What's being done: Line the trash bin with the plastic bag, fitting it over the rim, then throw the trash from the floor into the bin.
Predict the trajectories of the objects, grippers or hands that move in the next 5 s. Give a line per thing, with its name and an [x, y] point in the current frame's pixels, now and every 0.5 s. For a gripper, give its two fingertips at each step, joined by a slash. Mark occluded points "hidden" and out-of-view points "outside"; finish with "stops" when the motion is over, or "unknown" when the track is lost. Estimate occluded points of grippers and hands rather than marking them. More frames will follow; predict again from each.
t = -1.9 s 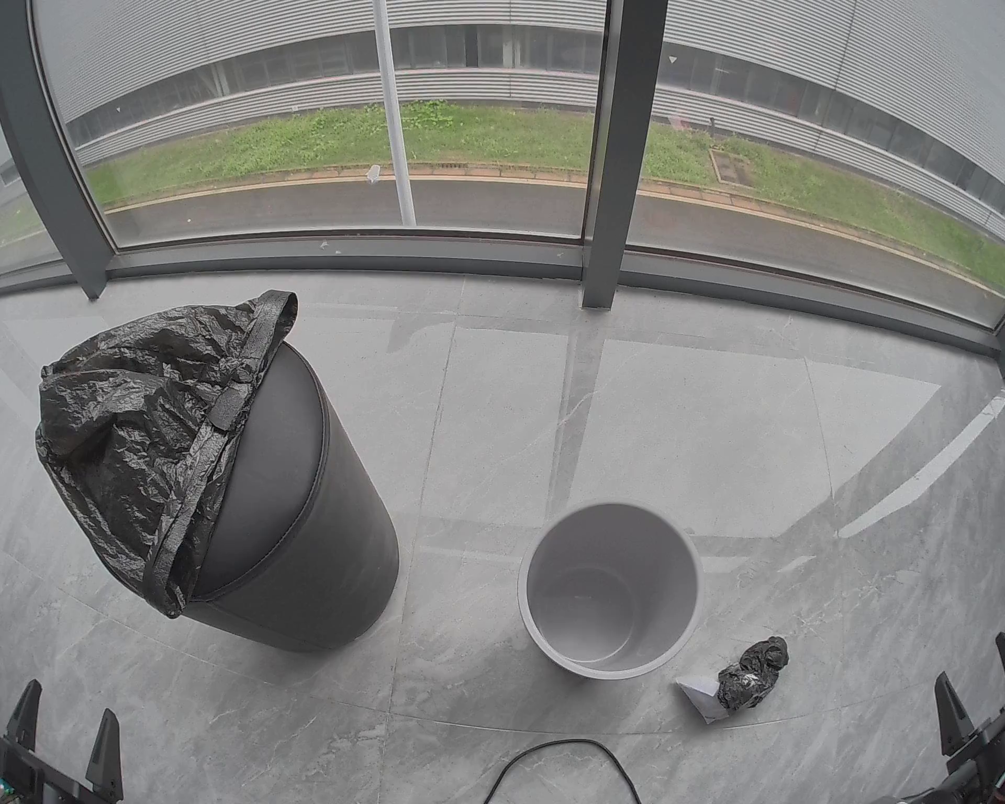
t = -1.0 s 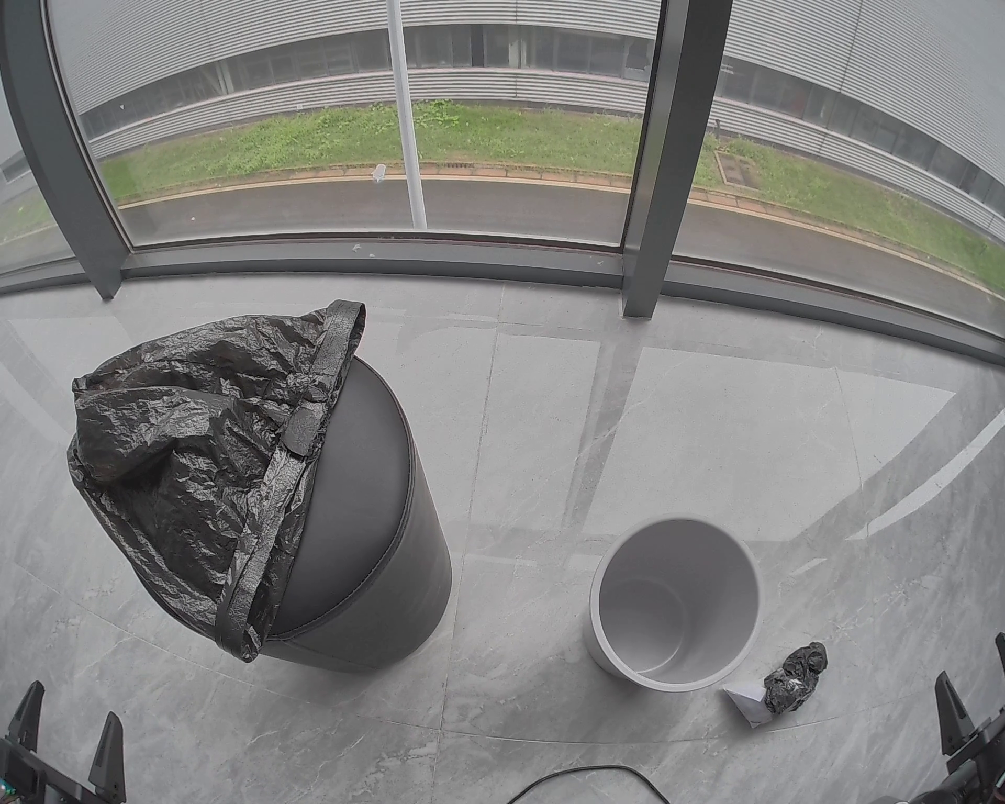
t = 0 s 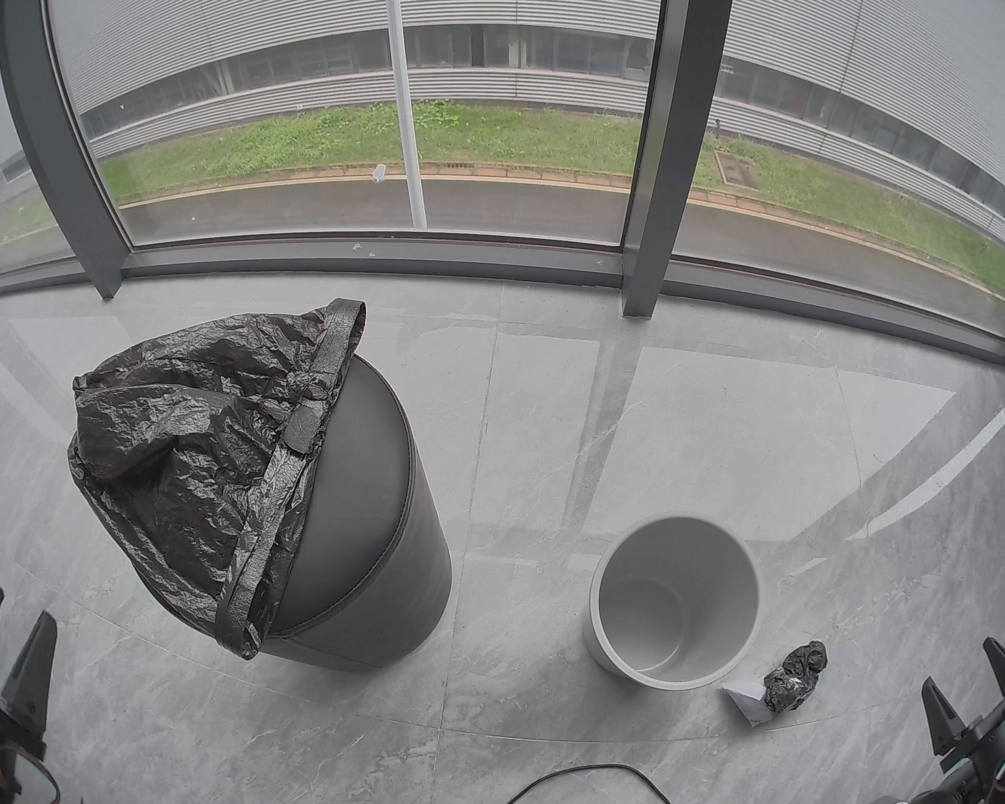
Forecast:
robot's left gripper: [1, 591]/[48, 620] [150, 592]/[211, 630] [170, 562]/[249, 635] [203, 583]/[285, 634] [207, 579]/[291, 626] [237, 593]/[260, 605] [236, 593]/[240, 595] [201, 608]/[205, 610] [165, 599]/[248, 644] [175, 600]/[257, 643] [213, 612]/[219, 615]

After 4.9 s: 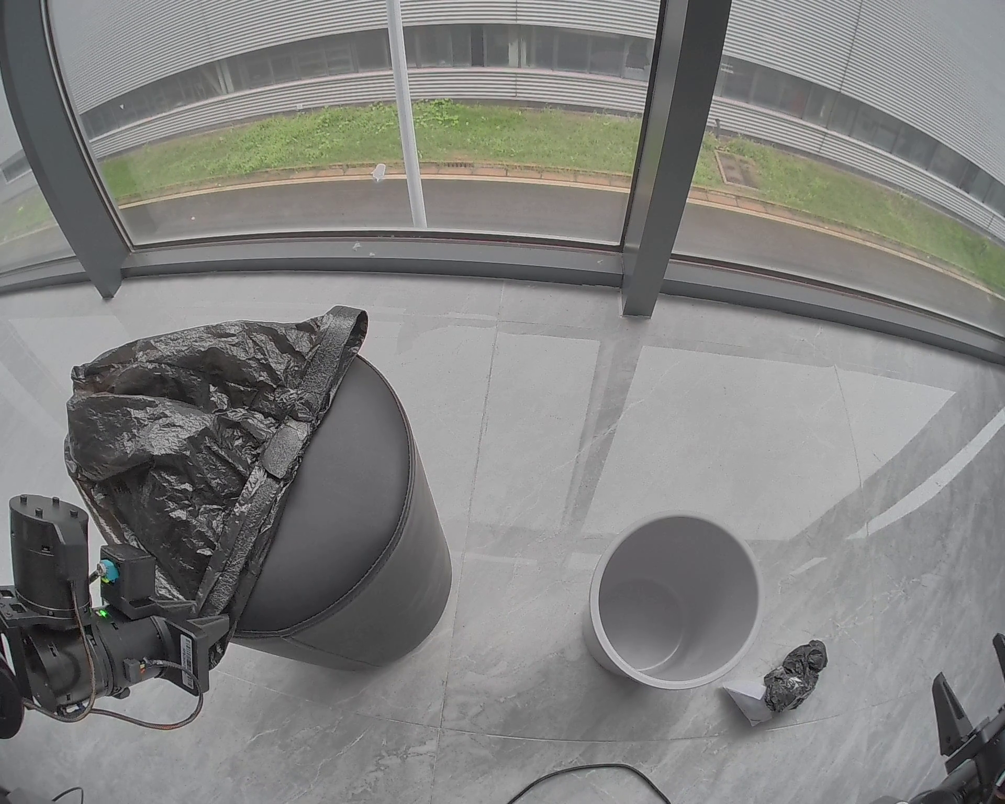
black plastic bin liner: [192, 459] [200, 441] [211, 396] [229, 333] [248, 312] [279, 279] [308, 259] [317, 259] [379, 287] [483, 330] [565, 385]
robot's left gripper: [204, 608]/[228, 619] [205, 603]/[209, 605] [191, 443]/[195, 446] [192, 316]/[197, 318] [213, 273]/[218, 275] [240, 173]/[245, 174] [262, 150]/[267, 152] [262, 144]/[266, 146] [266, 158]/[270, 159] [386, 198]/[390, 199] [499, 284]/[503, 286]
robot's right gripper: [947, 673]/[1001, 636] [944, 674]/[998, 637] [931, 682]/[986, 641] [942, 638]/[993, 581] [851, 399]/[901, 349] [498, 337]/[577, 276] [407, 407]/[481, 335] [417, 362]/[481, 312] [473, 333]/[476, 330] [609, 292]/[613, 290] [690, 317]/[694, 315]

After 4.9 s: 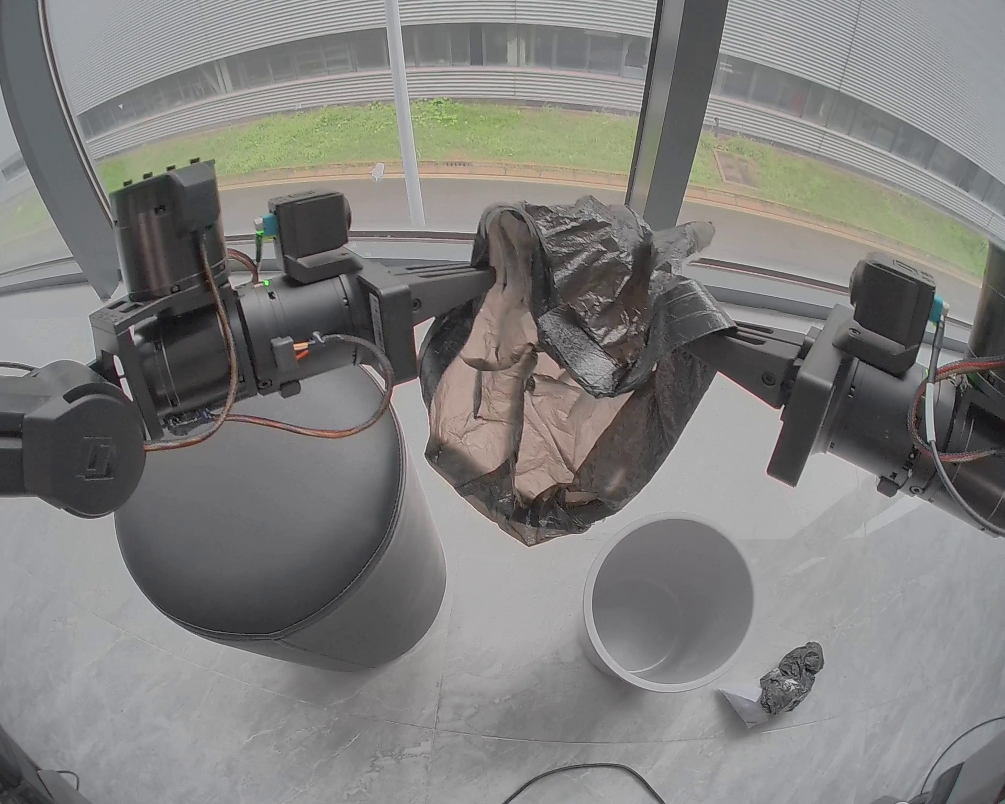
black plastic bin liner: [565, 364] [562, 468] [558, 572] [554, 675] [560, 658] [566, 641] [576, 642] [587, 658] [589, 668] [594, 656] [593, 644]
robot's left gripper: [490, 269]/[494, 271] [505, 357]/[509, 359] [488, 514]/[491, 516] [463, 651]/[466, 653] [479, 608]/[481, 609] [496, 593]/[498, 594] [482, 643]/[484, 643] [505, 670]/[507, 669] [497, 690]/[499, 689] [507, 676]/[510, 677] [488, 714]/[491, 714]
robot's right gripper: [683, 313]/[686, 311] [691, 353]/[694, 350] [667, 512]/[670, 508] [659, 637]/[662, 634] [608, 599]/[611, 598] [648, 589]/[650, 589] [664, 645]/[667, 644] [674, 650]/[678, 650] [688, 669]/[691, 669] [683, 670]/[686, 669] [668, 686]/[671, 685]

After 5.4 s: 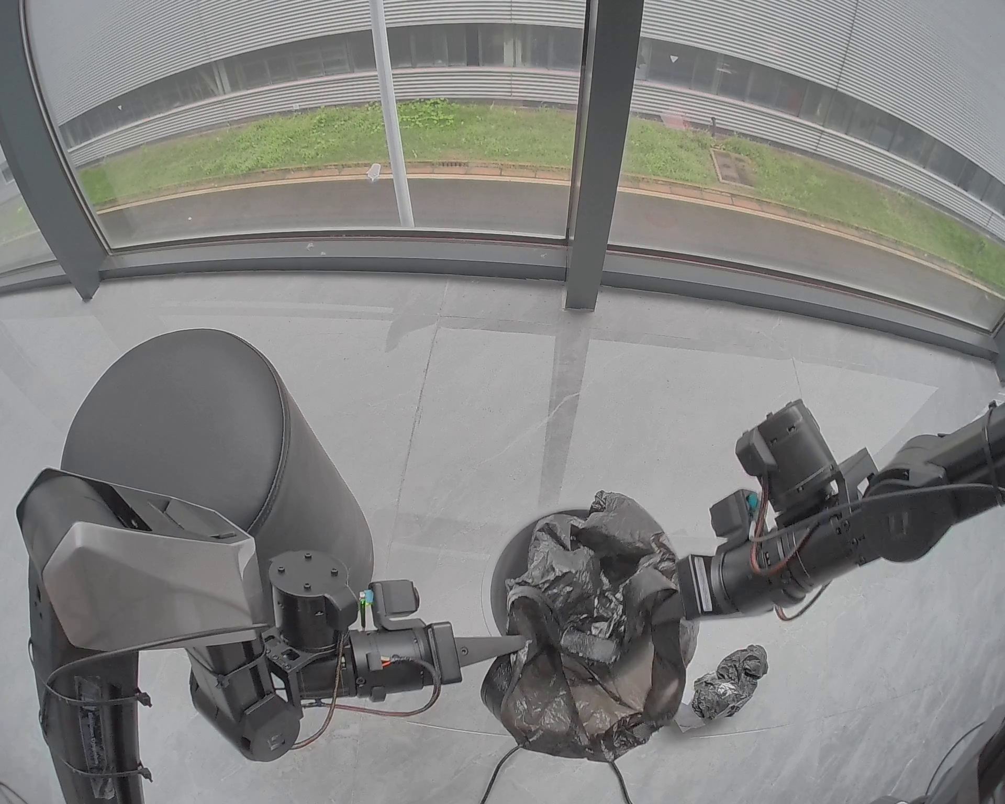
black plastic bin liner: [592, 631] [584, 617] [570, 611] [575, 607] [580, 602] [582, 600] [577, 599] [572, 597] [572, 597] [567, 598] [562, 600]
robot's left gripper: [520, 643]/[522, 642] [494, 638]/[496, 638] [481, 634]/[483, 634] [481, 590]/[484, 590] [481, 576]/[484, 576] [486, 561]/[488, 562] [480, 552]/[483, 552] [492, 546]/[495, 547] [514, 538]/[517, 539] [515, 533]/[518, 534] [511, 544]/[514, 545]
robot's right gripper: [656, 610]/[659, 610] [666, 606]/[669, 605] [645, 585]/[648, 584] [674, 615]/[677, 613] [695, 620]/[697, 617] [681, 630]/[683, 628] [691, 658]/[727, 622] [621, 630]/[669, 571] [552, 612]/[601, 552] [560, 614]/[612, 558] [572, 603]/[576, 598]

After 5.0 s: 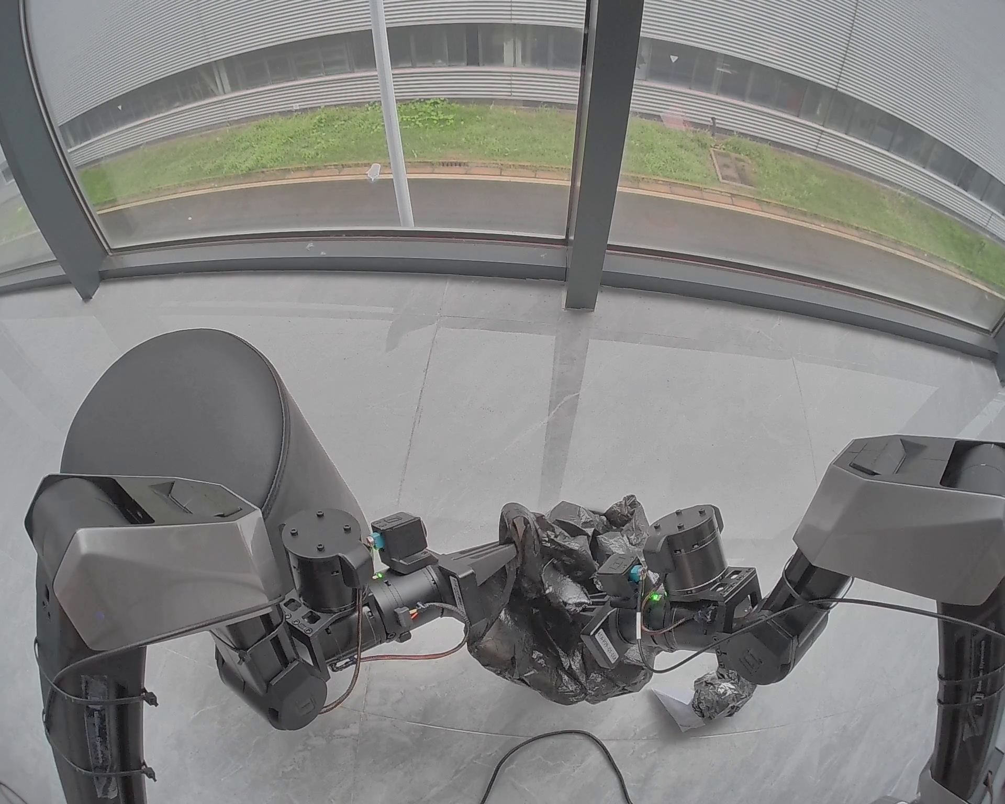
black plastic bin liner: [562, 600] [561, 605] [579, 592] [579, 584] [578, 583] stops
robot's left gripper: [511, 544]/[514, 545] [494, 572]/[496, 573] [510, 531]/[513, 532] [504, 526]/[507, 526] [501, 512]/[503, 513] [502, 506]/[504, 507] [498, 494]/[500, 494] [506, 491]/[508, 491] stops
robot's right gripper: [572, 603]/[576, 598] [574, 599]/[576, 595] [619, 548]/[622, 545] [633, 499]/[636, 497] [637, 499]/[640, 497] [636, 495]/[638, 493] [635, 493]/[638, 490] [639, 507]/[642, 505] [655, 502]/[658, 500] [670, 516]/[679, 510] [652, 519]/[702, 490]

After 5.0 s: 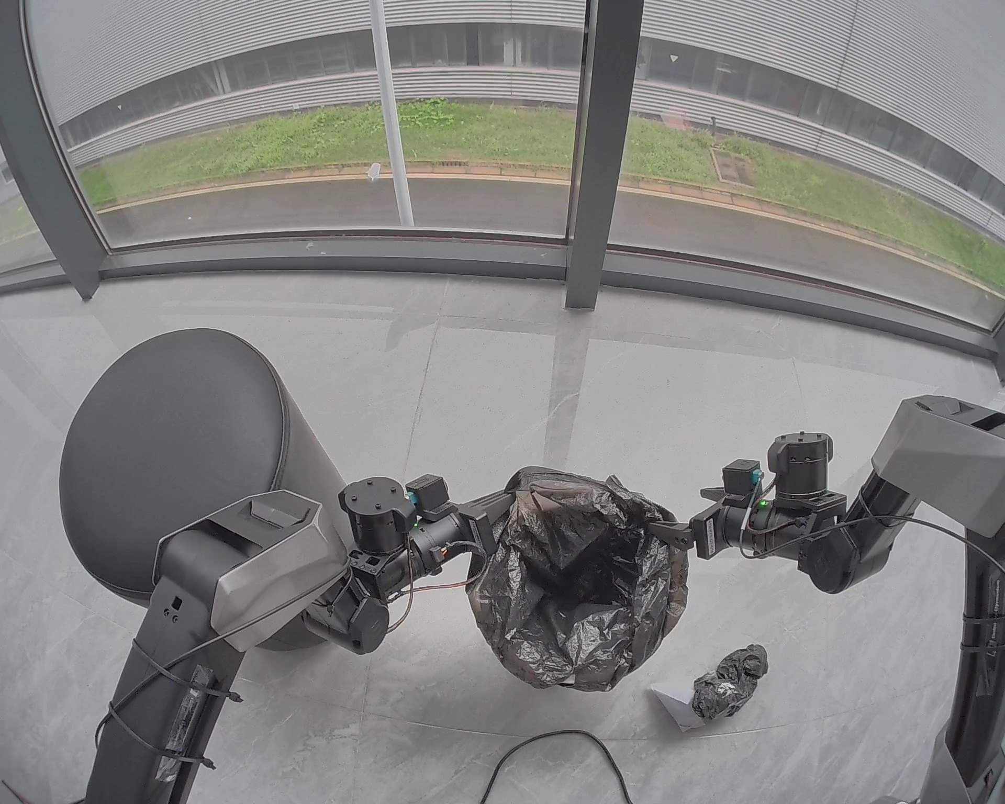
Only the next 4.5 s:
robot's left gripper: [511, 491]/[513, 491] [510, 487]/[513, 488] [514, 483]/[516, 483] [515, 481]/[517, 482] [519, 477]/[522, 478] stops
robot's right gripper: [652, 519]/[702, 490] [666, 506]/[717, 476] [687, 549]/[736, 518] [675, 547]/[683, 541] [635, 572]/[637, 570] [618, 589]/[620, 587] [647, 558]/[649, 556] [669, 546]/[671, 544] [621, 563]/[646, 538] [583, 561]/[633, 516]

